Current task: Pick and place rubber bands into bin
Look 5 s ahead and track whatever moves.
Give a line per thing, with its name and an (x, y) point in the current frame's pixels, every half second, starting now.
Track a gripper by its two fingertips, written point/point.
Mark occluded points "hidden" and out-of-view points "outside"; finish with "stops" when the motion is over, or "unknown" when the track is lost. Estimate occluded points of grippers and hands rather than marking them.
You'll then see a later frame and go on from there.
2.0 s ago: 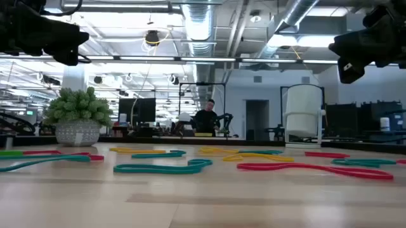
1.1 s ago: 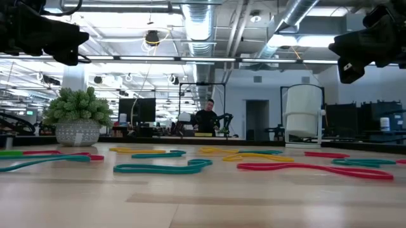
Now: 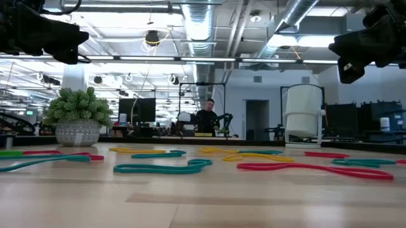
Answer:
robot's left gripper: (87, 35)/(79, 31) (85, 33)/(77, 28) (99, 36)/(97, 30) (98, 16)/(95, 12) (98, 29)/(96, 25) (99, 32)/(97, 29) (93, 34)/(88, 29) (110, 47)/(109, 45) (112, 63)/(111, 63) (112, 73)/(111, 74) (112, 73)/(111, 74)
robot's right gripper: (335, 41)/(330, 46) (335, 41)/(330, 46) (335, 41)/(330, 46) (335, 11)/(330, 16) (326, 16)/(323, 20) (327, 10)/(324, 14) (315, 29)/(312, 34) (291, 85)/(291, 87) (314, 121)/(315, 122) (326, 151)/(327, 150) (328, 163)/(329, 162)

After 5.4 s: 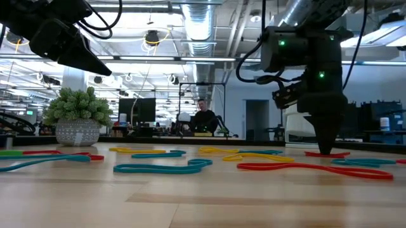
red rubber band: (327, 155) (337, 122) (343, 103) hidden hidden hidden hidden hidden hidden hidden hidden
robot's right gripper: (323, 155)/(323, 155) (324, 102)/(324, 102) (385, 13)/(385, 13) outside outside outside outside outside outside outside outside

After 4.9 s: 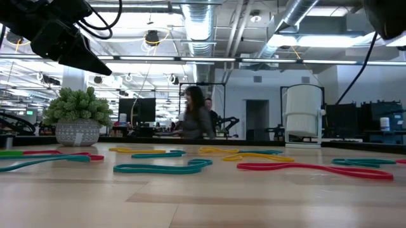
red rubber band: (402, 161) (402, 161) (402, 161) (402, 161) (402, 161) (402, 161) (402, 161) (401, 149) hidden hidden hidden
robot's right gripper: outside outside outside outside (402, 143)/(405, 143) outside outside outside (395, 46)/(395, 46) outside outside

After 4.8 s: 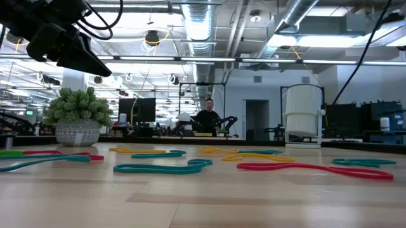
robot's right gripper: outside outside outside outside outside outside outside outside (307, 81)/(307, 85) (295, 153)/(295, 154) (304, 163)/(303, 164)

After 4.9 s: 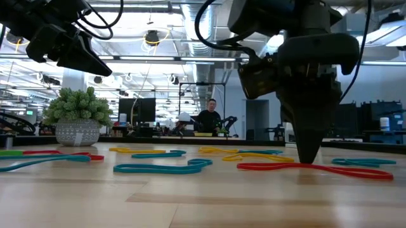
red rubber band: (315, 170) (315, 170) (315, 170) (302, 157) hidden hidden hidden hidden hidden hidden hidden
robot's right gripper: (304, 163)/(303, 164) (304, 164)/(304, 165) (300, 181)/(301, 181) (285, 133)/(285, 133) (376, 18)/(376, 18) outside outside outside outside outside outside

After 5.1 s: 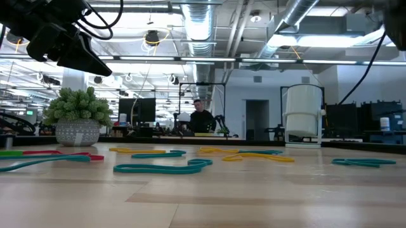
red rubber band: (65, 155) (65, 155) (65, 155) (65, 155) (65, 155) (65, 155) (65, 155) (65, 155) (65, 155) (65, 155) (87, 139)
robot's left gripper: (112, 73)/(111, 74) (112, 73)/(111, 74) (112, 73)/(111, 74) (112, 73)/(110, 74) (113, 71)/(112, 73) (113, 68)/(113, 69) (123, 62)/(124, 62) (106, 107)/(100, 105) (67, 144)/(57, 142) (63, 162)/(53, 163) (103, 121)/(103, 121)
robot's right gripper: outside outside outside outside outside (307, 44)/(304, 50) (278, 20)/(277, 24) (270, 77)/(269, 81) (260, 118)/(260, 121) (255, 120)/(255, 122) (243, 100)/(244, 103)

